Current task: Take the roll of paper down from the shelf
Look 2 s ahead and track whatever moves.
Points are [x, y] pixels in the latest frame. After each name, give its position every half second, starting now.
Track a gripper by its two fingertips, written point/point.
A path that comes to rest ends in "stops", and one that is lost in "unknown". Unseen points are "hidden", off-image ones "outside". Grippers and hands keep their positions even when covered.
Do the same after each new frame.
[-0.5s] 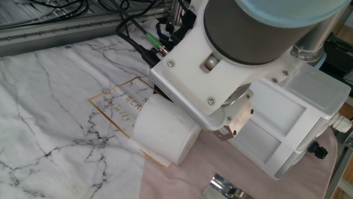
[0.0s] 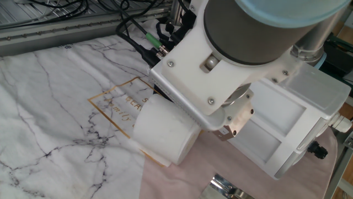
robot gripper: [154, 93]/[196, 128] [152, 107]/[189, 142] [152, 111]/[194, 145] [150, 117]/[194, 152] [138, 129]/[185, 170]

